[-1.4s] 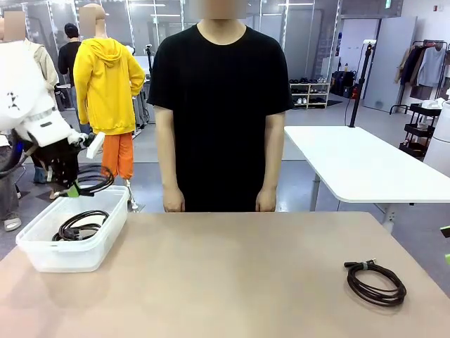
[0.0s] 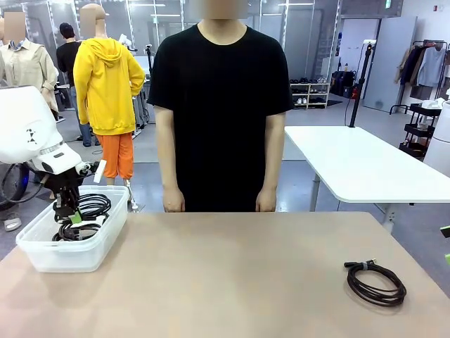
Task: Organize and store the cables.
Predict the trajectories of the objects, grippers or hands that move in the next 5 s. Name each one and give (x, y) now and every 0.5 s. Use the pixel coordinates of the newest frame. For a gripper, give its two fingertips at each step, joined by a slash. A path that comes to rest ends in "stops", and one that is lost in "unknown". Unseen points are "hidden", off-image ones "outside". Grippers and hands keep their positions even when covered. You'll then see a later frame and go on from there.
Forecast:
coiled black cable: (86, 207) (83, 214) (80, 220) (78, 225) stops
robot's left gripper: (77, 223)/(79, 218) (70, 231)/(77, 215) (68, 229)/(76, 209) (68, 227)/(75, 207) (68, 228)/(75, 207) (68, 228)/(75, 207) (56, 214)/(58, 196) (5, 230)/(19, 206) outside/(12, 207) stops
robot's right gripper: (444, 235)/(449, 259) (444, 235)/(449, 259) (444, 235)/(449, 259) (444, 235)/(449, 259) (444, 235)/(449, 259) (444, 235)/(449, 259) (443, 235)/(448, 259) (443, 235)/(448, 259) (443, 235)/(448, 259) (443, 235)/(448, 259) (429, 214)/(432, 242)

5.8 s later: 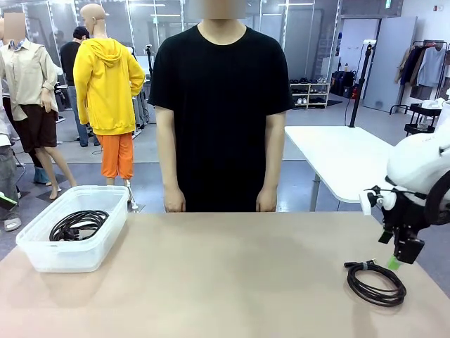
coiled black cable with grey strap: (376, 284) (376, 284) (376, 284) (376, 284) (373, 283) (367, 271) (358, 251) (313, 245) (245, 252) (236, 265) (228, 277)
robot's right gripper: (383, 243)/(391, 267) (373, 256)/(380, 277) (366, 252)/(372, 273) (365, 267)/(368, 277) (364, 269)/(364, 269) (362, 263)/(363, 266) (356, 231)/(357, 234) (304, 224)/(305, 228) (236, 235)/(236, 239) (225, 255)/(226, 259) (223, 247)/(224, 266)

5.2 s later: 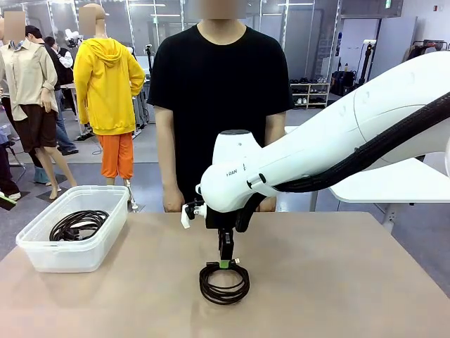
robot's left gripper: outside/(13, 208) outside/(15, 207) (56, 215)/(73, 190) (131, 215)/(141, 196) (181, 233)/(184, 215) (193, 238)/(191, 220) (193, 239)/(192, 221) (226, 258)/(221, 240) (227, 263)/(224, 245) (225, 265)/(225, 247) (227, 273)/(227, 254)
robot's right gripper: (222, 251)/(223, 266) (232, 239)/(233, 260) (289, 224)/(290, 245) (375, 227)/(380, 250) (439, 245)/outside (442, 249)/outside stops

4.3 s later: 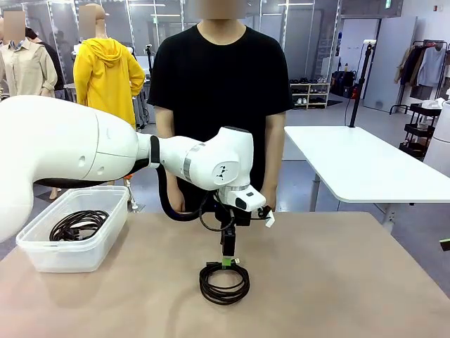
coiled black cable with grey strap: (224, 282) (224, 282) (224, 282) (224, 282) (223, 279) (221, 265) (218, 251) (210, 242) (165, 213) (100, 195) (68, 200)
robot's left gripper: (226, 264)/(226, 245) (225, 271)/(225, 252) (228, 276)/(228, 264) (227, 271)/(227, 265) (225, 267)/(225, 263) (225, 240)/(225, 236) (223, 234)/(224, 230) (222, 234)/(223, 231) (179, 190)/(182, 186) (97, 181)/(100, 177) (80, 184)/(83, 181)

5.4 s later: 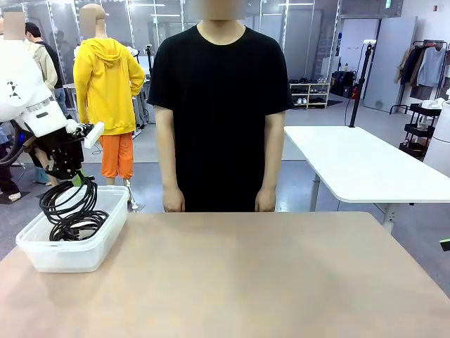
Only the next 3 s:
coiled black cable with grey strap: (68, 201) (64, 203) (70, 211) (76, 220) stops
robot's left gripper: (80, 185)/(83, 181) (74, 188)/(76, 184) (78, 200)/(80, 196) (79, 208)/(86, 193) (80, 205)/(88, 189) stops

